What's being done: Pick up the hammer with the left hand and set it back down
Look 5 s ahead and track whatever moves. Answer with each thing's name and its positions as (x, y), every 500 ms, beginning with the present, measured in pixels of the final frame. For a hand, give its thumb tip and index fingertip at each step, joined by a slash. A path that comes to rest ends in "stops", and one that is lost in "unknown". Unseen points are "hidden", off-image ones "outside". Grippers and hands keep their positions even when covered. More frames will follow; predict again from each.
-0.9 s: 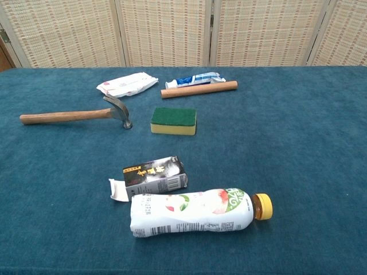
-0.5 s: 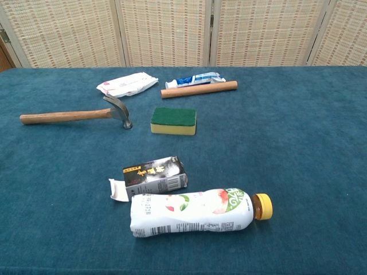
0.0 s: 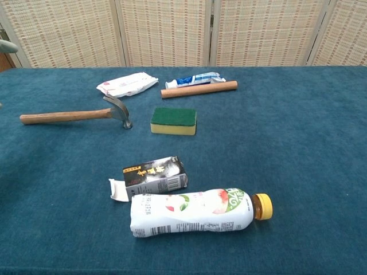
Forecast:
wooden-handled claw hammer: (80, 115) (80, 115) (80, 115) (80, 115) (80, 115) (79, 116) (79, 115) (89, 98) (118, 79) (126, 91) (115, 89)
five-fingered robot hand: (1, 105)/(17, 49) (71, 107)/(88, 60) (89, 118)/(102, 89) (94, 125)/(103, 108) (92, 123)/(97, 110) (91, 121)/(95, 110) (96, 116)/(99, 107) (110, 105)/(114, 98) (134, 85)/(140, 77) (143, 99)/(149, 89) (134, 96)/(138, 87)

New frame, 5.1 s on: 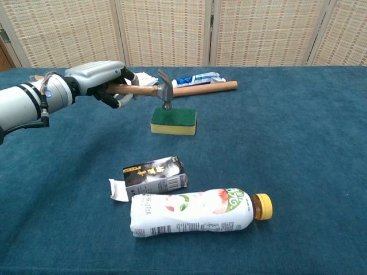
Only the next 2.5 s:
wooden-handled claw hammer: (112, 88) (112, 93) (88, 92) (83, 103) (82, 113) (82, 113)
five-fingered robot hand: (132, 95)/(136, 87) (132, 100)/(135, 92) (110, 98)/(112, 89) (96, 105)/(110, 68) (46, 96)/(54, 52) outside

